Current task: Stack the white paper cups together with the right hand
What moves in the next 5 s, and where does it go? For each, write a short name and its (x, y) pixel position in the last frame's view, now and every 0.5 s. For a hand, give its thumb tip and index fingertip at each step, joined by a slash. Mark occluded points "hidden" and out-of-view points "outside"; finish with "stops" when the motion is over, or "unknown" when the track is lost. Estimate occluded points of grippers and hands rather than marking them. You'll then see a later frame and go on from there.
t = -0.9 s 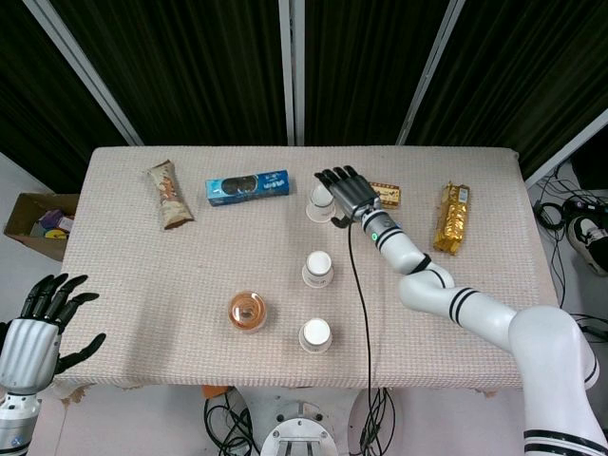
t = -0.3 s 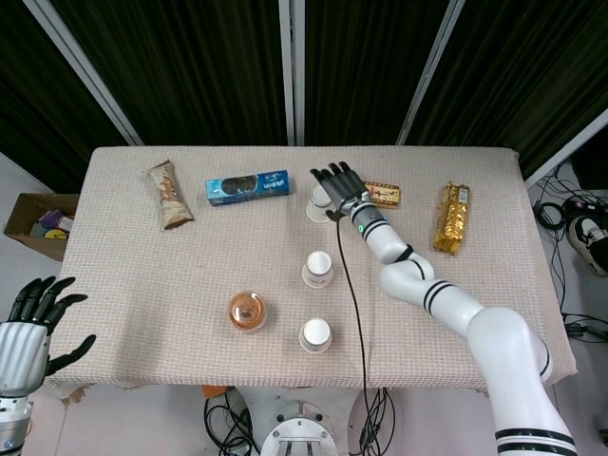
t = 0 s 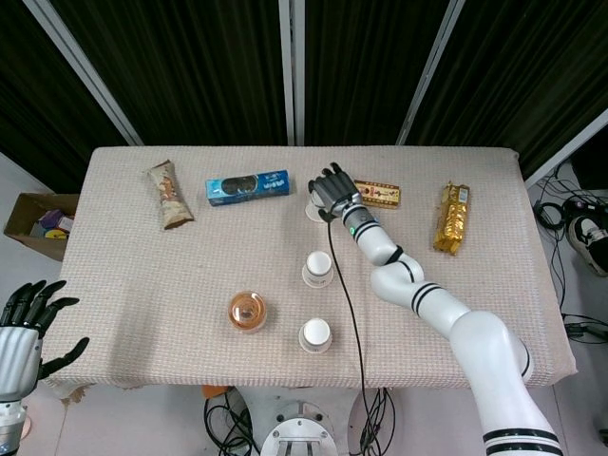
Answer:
white paper cup: (321, 203) (323, 219) (329, 261) (316, 263) stops
white paper cup: (315, 335) (315, 335) (315, 335) (315, 335) (315, 335) (315, 335) (315, 335) (314, 317) (313, 258) (319, 256) (314, 260)
right robot hand: (320, 212)/(310, 187) (330, 228)/(316, 203) (346, 267)/(329, 244) (325, 270)/(306, 250) (330, 276)/(299, 248) (343, 302)/(301, 269) (347, 341)/(302, 309) (332, 327)/(295, 302) (329, 269)/(305, 243) (333, 265)/(310, 239) (326, 268)/(303, 244)

